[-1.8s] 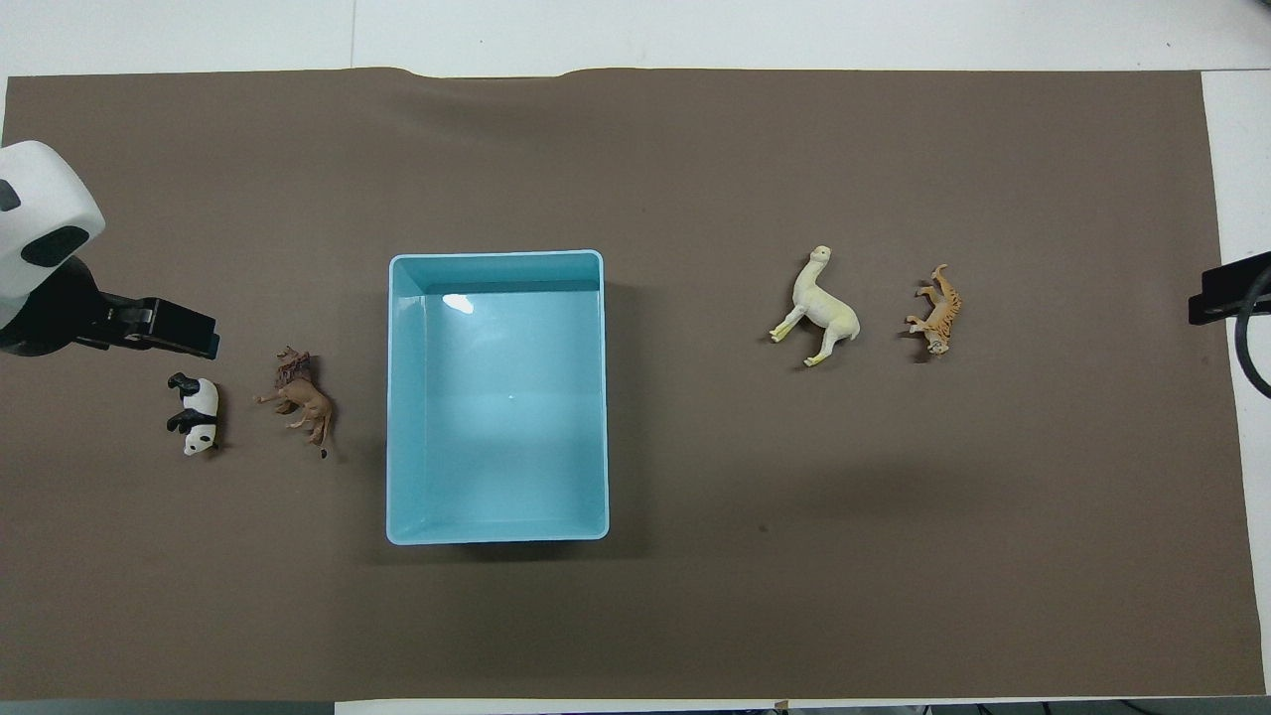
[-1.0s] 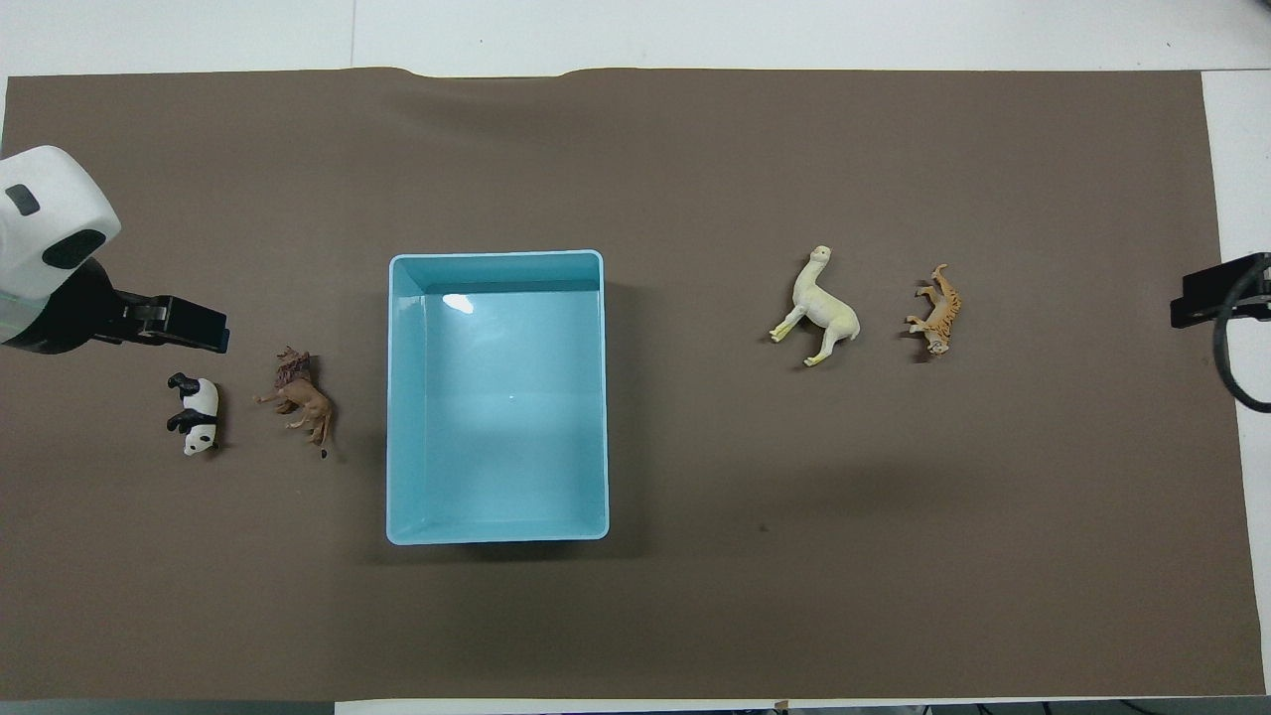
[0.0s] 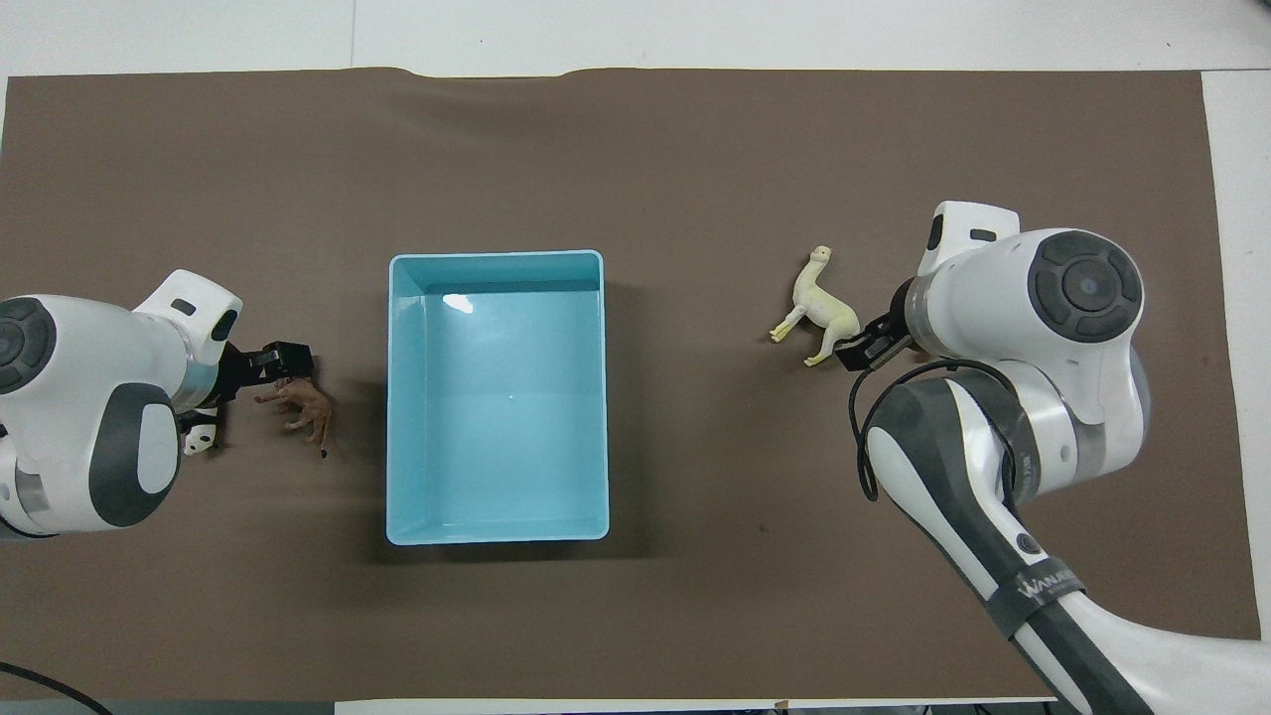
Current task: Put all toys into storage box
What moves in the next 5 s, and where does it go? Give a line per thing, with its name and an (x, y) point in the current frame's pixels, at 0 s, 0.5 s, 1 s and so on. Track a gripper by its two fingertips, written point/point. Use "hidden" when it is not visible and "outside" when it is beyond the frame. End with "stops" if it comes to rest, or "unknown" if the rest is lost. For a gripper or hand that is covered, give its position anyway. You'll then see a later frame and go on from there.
brown toy lion: (302, 397) (302, 397) (302, 397) (304, 401) (318, 385) (343, 346) (347, 340) (420, 336) (496, 337) (518, 342) (518, 345)
cream toy llama: (820, 308) (820, 308) (820, 308) (815, 307) (815, 289) (823, 252) (824, 241) (761, 259) (719, 263) (781, 217) (899, 154)
robot's left gripper: (300, 365)/(230, 387) (308, 377)/(240, 399) (311, 377)/(244, 398) (317, 381)/(251, 402) (317, 383)/(271, 397) (329, 365)/(285, 385) (329, 365)/(285, 385) (363, 315)/(317, 343) (532, 323)/(487, 359) (517, 317)/(473, 354) (515, 321)/(468, 360)
robot's right gripper: (912, 296)/(850, 342) (869, 285)/(812, 330) (850, 286)/(797, 329) (832, 295)/(795, 326) (829, 299)/(806, 318) (866, 237)/(828, 252) (858, 239)/(822, 253) (820, 236)/(780, 243) (688, 294)/(647, 295) (882, 174)/(841, 182) (934, 148)/(894, 156)

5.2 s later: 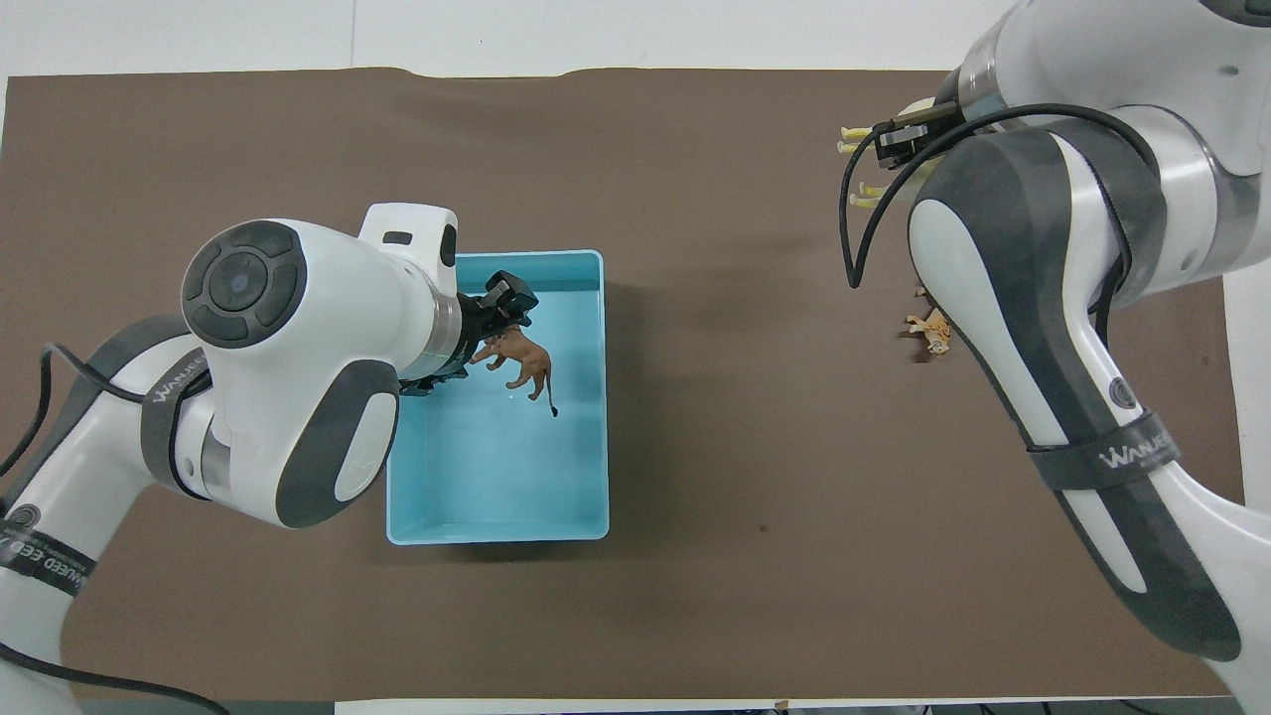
black and white toy panda: hidden hidden (195, 413) (195, 413) (195, 413) (192, 411) (179, 400) (365, 369) (448, 365) (439, 377) (439, 377)
brown toy lion: (518, 348) (560, 336) stops
cream toy llama: (902, 153) (896, 155) hidden hidden hidden (495, 369) stops
robot's left gripper: (517, 314)/(457, 364) (389, 293)/(315, 336) (196, 317)/(116, 326) (193, 349)/(119, 346) (222, 382)/(153, 379) (214, 379)/(176, 378) (213, 334)/(171, 338) (416, 311)/(375, 329) (454, 322)/(392, 355) (323, 317)/(235, 346) (248, 375)/(144, 381)
robot's right gripper: (932, 148)/(892, 156) (915, 152)/(874, 160) (661, 269)/(620, 270) (525, 344)/(491, 345) (536, 355)/(474, 358) (728, 234)/(631, 223) (1021, 197)/(927, 169) (1017, 268)/(953, 224) (973, 298)/(910, 264) (966, 319)/(906, 286) (951, 309)/(917, 290)

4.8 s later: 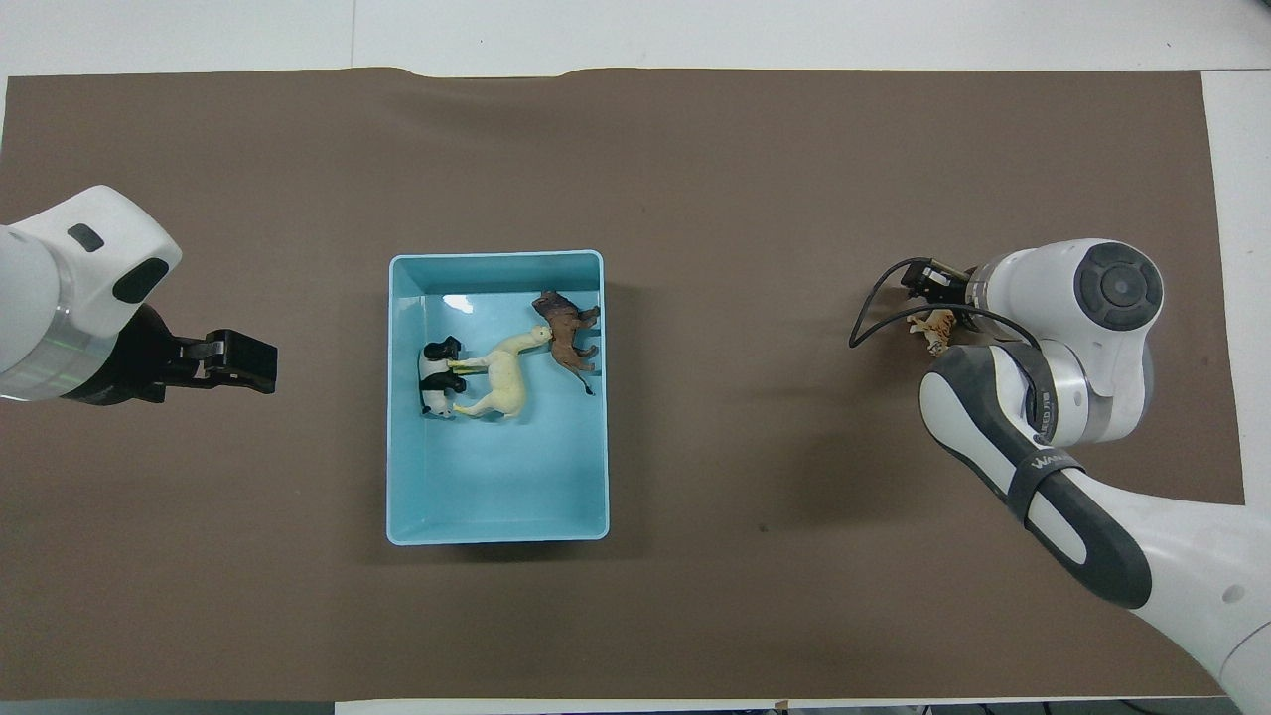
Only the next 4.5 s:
orange toy tiger: (937, 312) (927, 309) (802, 276) (659, 267) (531, 323) (544, 347) stops
robot's left gripper: (264, 378)/(161, 388) (219, 352)/(116, 356) (224, 341)/(121, 343) (219, 340)/(115, 342) (197, 337)/(89, 336) stops
robot's right gripper: (960, 315)/(912, 287) (952, 308)/(918, 288) (869, 237)/(846, 226) (673, 238)/(652, 221) (519, 322)/(499, 307) (586, 305)/(521, 253) (895, 173)/(801, 144) (1174, 180)/(1067, 179) outside/(1191, 298) outside/(1209, 282)

